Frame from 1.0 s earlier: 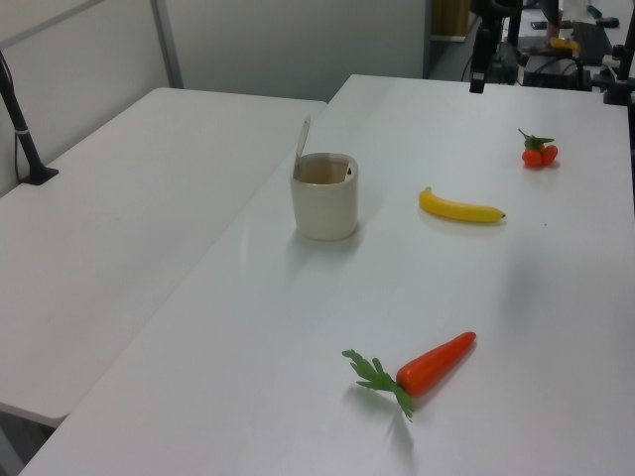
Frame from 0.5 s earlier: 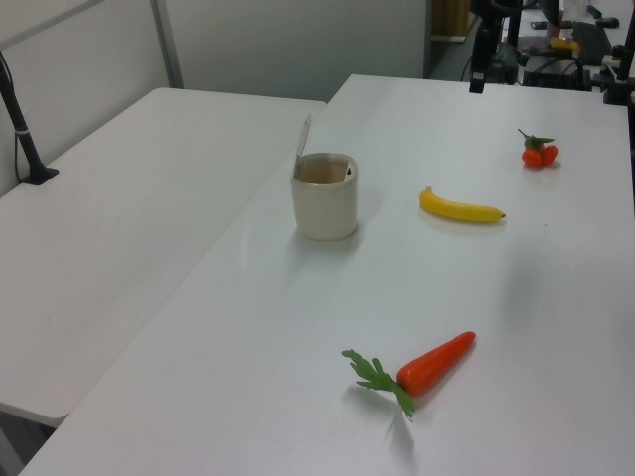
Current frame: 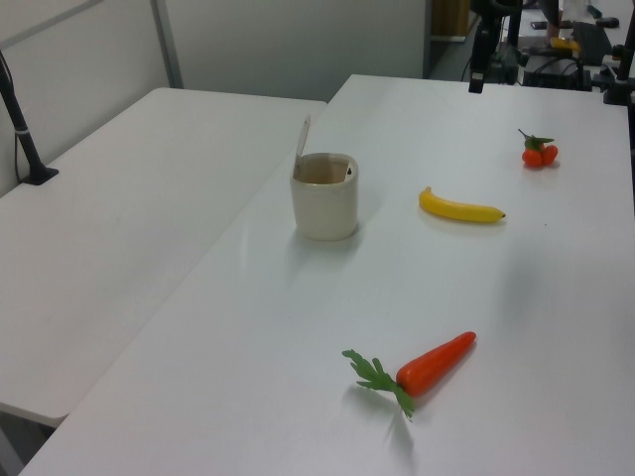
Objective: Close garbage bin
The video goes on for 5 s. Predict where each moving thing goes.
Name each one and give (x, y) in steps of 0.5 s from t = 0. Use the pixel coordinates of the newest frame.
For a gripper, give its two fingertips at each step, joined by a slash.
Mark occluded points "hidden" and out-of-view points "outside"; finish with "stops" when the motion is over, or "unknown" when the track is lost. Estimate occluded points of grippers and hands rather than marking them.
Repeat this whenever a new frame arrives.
gripper: (482, 76)/(474, 91) (472, 86)/(471, 89) (464, 88)/(464, 89) (454, 91)/(454, 91) (417, 77)/(417, 77) (386, 67)/(386, 67) (348, 60)/(348, 60) (316, 77)/(316, 77) (300, 92)/(300, 92) (298, 111)/(297, 111) (299, 116)/(299, 116)

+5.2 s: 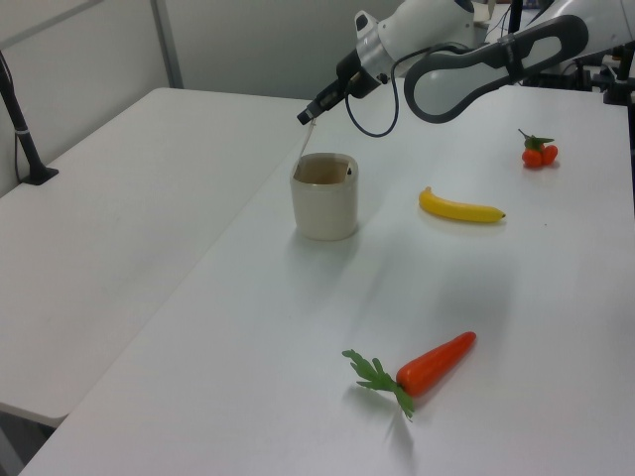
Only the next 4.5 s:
cream garbage bin lid: (304, 148) (311, 154) (317, 160) (321, 166) stops
gripper: (302, 120)/(302, 120) (319, 129)/(319, 129) (331, 143)/(330, 143) (337, 155)/(337, 155) (341, 164)/(341, 164) (342, 165)/(342, 166) (345, 154)/(344, 154) (384, 114)/(380, 117) (459, 76)/(444, 88) (487, 68)/(473, 81)

